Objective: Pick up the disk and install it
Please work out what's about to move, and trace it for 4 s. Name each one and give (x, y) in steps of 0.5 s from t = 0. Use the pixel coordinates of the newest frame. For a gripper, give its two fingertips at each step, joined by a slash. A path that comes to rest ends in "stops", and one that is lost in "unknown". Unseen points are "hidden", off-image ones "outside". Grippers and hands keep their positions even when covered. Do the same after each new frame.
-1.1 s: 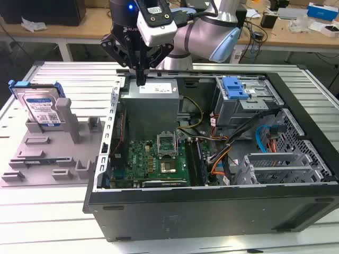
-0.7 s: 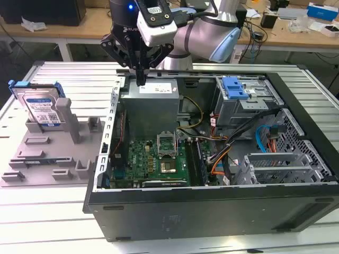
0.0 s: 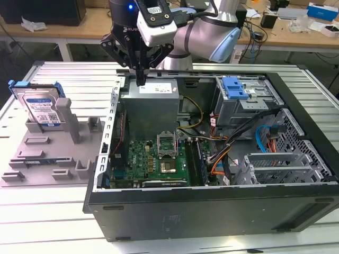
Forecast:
gripper: (140, 83)/(140, 83) (134, 83)/(134, 83) (120, 80)/(120, 80) (110, 79)/(110, 79) (99, 77)/(99, 77) (89, 75)/(89, 75) (78, 73)/(78, 73) (68, 72)/(68, 72) (59, 70)/(58, 70)

